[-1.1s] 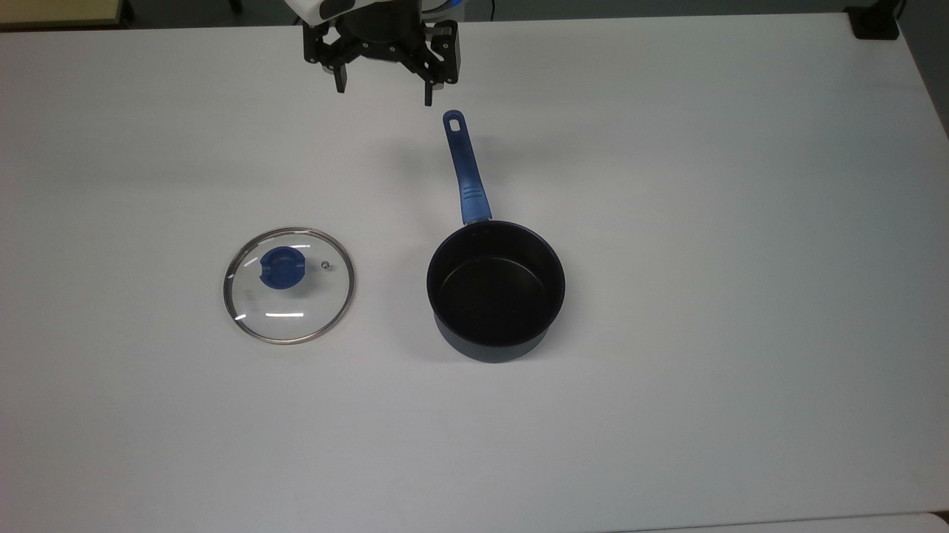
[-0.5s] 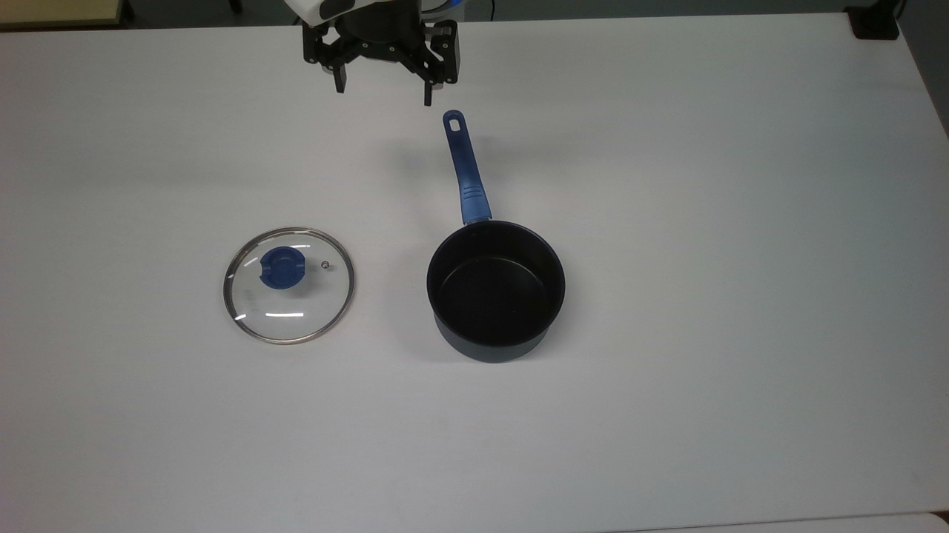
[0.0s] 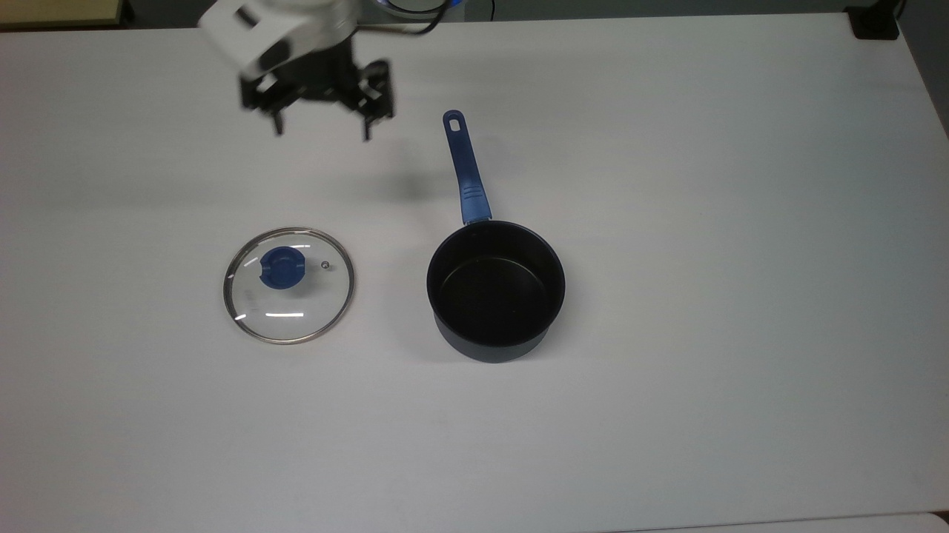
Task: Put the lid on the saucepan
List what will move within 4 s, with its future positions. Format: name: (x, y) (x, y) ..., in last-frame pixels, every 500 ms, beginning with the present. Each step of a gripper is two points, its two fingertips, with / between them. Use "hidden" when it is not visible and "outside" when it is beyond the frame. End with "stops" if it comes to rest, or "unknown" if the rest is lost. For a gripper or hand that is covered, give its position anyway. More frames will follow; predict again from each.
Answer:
glass lid with blue knob: (289, 284) (289, 284) (289, 284) (289, 284) (289, 284) (300, 276) (349, 251) (481, 261) (495, 276)
gripper: (281, 131)/(360, 136) (243, 218)/(315, 221) (247, 263)/(316, 266) (255, 278)/(313, 279) (255, 275)/(314, 276) (258, 272)/(301, 272) (317, 235)/(365, 234) (457, 246)/(504, 241) (474, 269)/(521, 264)

